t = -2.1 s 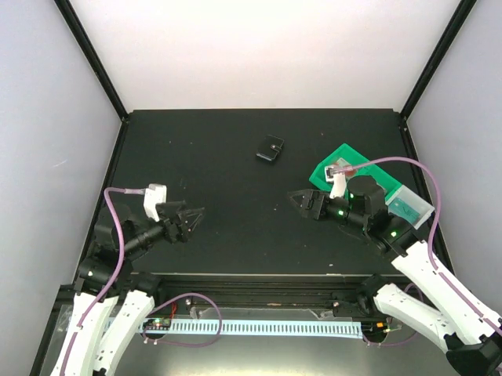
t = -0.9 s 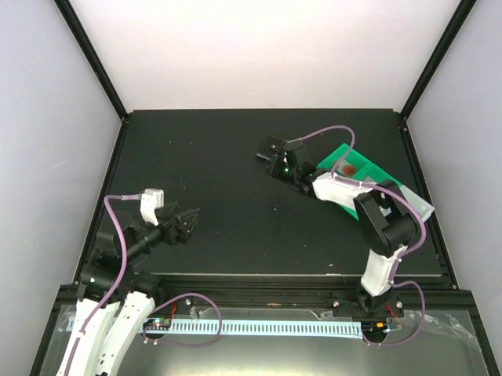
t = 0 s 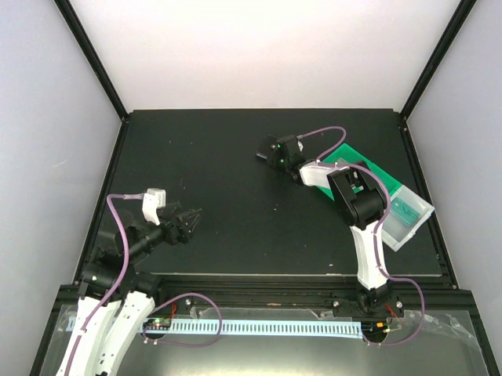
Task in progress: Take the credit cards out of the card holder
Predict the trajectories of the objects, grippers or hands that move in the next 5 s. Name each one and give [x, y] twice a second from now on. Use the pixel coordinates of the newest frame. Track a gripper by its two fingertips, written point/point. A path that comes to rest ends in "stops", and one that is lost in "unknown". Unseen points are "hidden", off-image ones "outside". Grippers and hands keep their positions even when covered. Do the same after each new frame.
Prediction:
black card holder: [270, 148] [269, 148] [270, 154] [275, 173] [269, 206] [260, 229] [260, 237] stops
left gripper: [202, 209]/[200, 215] [202, 209]/[200, 215] [201, 208]/[199, 215] [203, 207]/[200, 213] [208, 212]/[206, 217] [213, 218]/[210, 222] [214, 221]/[212, 225] [212, 224]/[209, 227] stops
right gripper: [267, 151]/[270, 157] [270, 149]/[271, 154] [274, 154]/[274, 158] [277, 170]/[278, 174] [271, 204]/[273, 208] [269, 228]/[270, 232] [269, 234]/[270, 238] [264, 233]/[266, 237] [262, 234]/[264, 237] stops

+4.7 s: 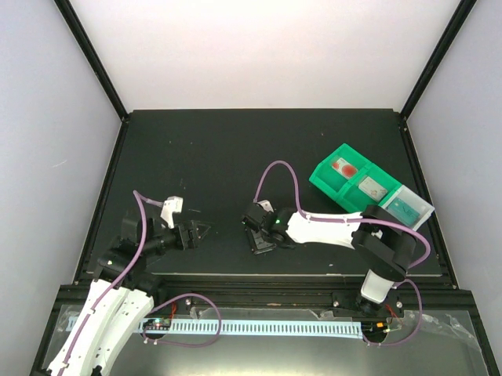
black card holder: [260, 237] [259, 237] [246, 234] [240, 235] [235, 235] [231, 235] [239, 244] [237, 245] [233, 246] stops
left gripper: [211, 226]/[209, 229] [213, 227]/[210, 230] [225, 228]/[223, 232] [226, 229]/[224, 234] [226, 231]/[225, 235] [227, 232]/[226, 237] [225, 237]/[224, 241] [228, 236]/[227, 240] [231, 237]/[230, 240] [231, 239]/[231, 242] [230, 241]/[230, 244]
right gripper: [260, 234]/[262, 237] [258, 233]/[260, 237] [254, 231]/[256, 235] [249, 232]/[250, 236] [244, 233]/[245, 237] [242, 233]/[243, 237] [250, 241]/[251, 244] [247, 238]/[247, 242] stops

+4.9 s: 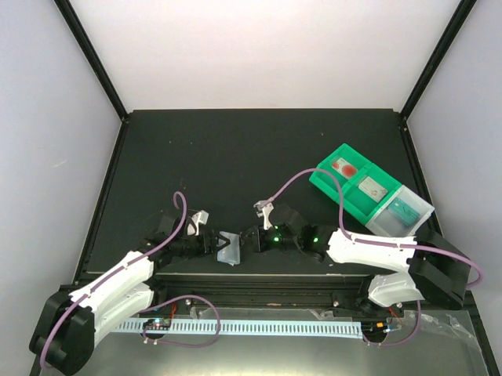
black card holder: [230, 248] [242, 248] [245, 248] stops
right gripper: [242, 234]/[242, 238] [264, 245]/[265, 248] [263, 241]/[264, 245] [257, 239]/[259, 243] [239, 242]/[240, 245] [239, 241]/[240, 244] [240, 243]/[241, 245] [241, 246]/[242, 249] [242, 250]/[243, 252] stops

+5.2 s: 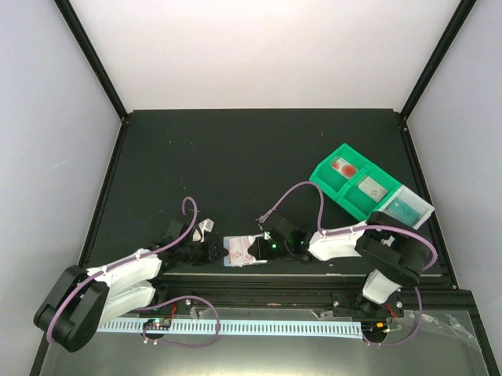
white card with pink pattern: [244, 251] [247, 250] [251, 246] [254, 242] [249, 240] [248, 248] [247, 251] [245, 249] [242, 233] [236, 216] [234, 212]
left gripper: [229, 251]/[228, 253] [229, 251]/[228, 253] [231, 247]/[230, 250] [233, 243]/[233, 246] [234, 236]/[234, 241] [236, 238]/[235, 242] [238, 239]/[237, 242] [238, 240]/[237, 243] [232, 227]/[232, 230] [225, 212]/[225, 216] [223, 209]/[223, 212]
right gripper: [247, 249]/[248, 252] [251, 249]/[252, 251] [255, 245]/[256, 247] [259, 240]/[260, 243] [256, 238]/[257, 241] [255, 244]/[256, 247] [254, 246]/[255, 249] [252, 243]/[253, 247] [255, 237]/[255, 241] [252, 226]/[254, 231] [244, 224]/[244, 229]

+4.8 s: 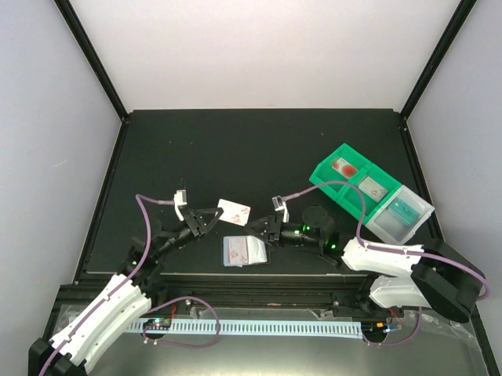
white card with pink pattern: [234, 212] [234, 212] [244, 211] [278, 195] [324, 179] [359, 184] [371, 187] stops
left gripper: [223, 209]/[223, 212] [223, 208]/[223, 211] [225, 211]/[224, 215] [225, 218]/[224, 223] [225, 223]/[223, 228] [224, 224]/[222, 229] stops
right gripper: [244, 225]/[245, 230] [243, 223]/[244, 227] [252, 224]/[252, 227] [283, 206]/[284, 210] [324, 189]/[325, 192] [355, 188]/[357, 191] [366, 189]/[367, 192] [367, 184]/[369, 187] [368, 186]/[370, 189] [373, 182]/[375, 186] [373, 182]/[375, 186]

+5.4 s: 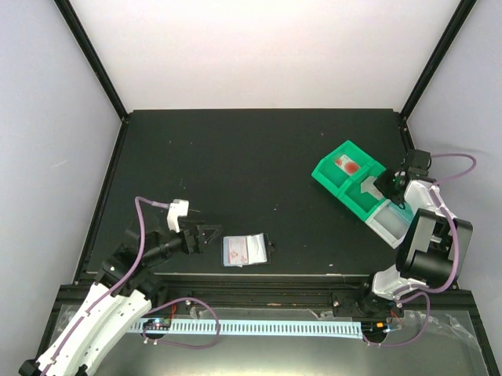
left gripper: [222, 226]/[220, 232] [222, 226]/[220, 232] [222, 227]/[220, 232] [222, 227]/[221, 233] [223, 227]/[221, 233] [223, 227]/[221, 233] [223, 229]/[221, 234] [226, 232]/[225, 236] [229, 235]/[228, 238] [231, 237]/[230, 240] [226, 233]/[224, 237]
right gripper: [373, 183]/[375, 186] [375, 185]/[378, 188] [376, 183]/[379, 187] [374, 181]/[377, 186] [373, 179]/[375, 185] [374, 177]/[376, 184] [372, 172]/[375, 178] [337, 188]/[339, 194] [301, 205]/[303, 211] [265, 223]/[267, 228] [246, 239]/[246, 243]

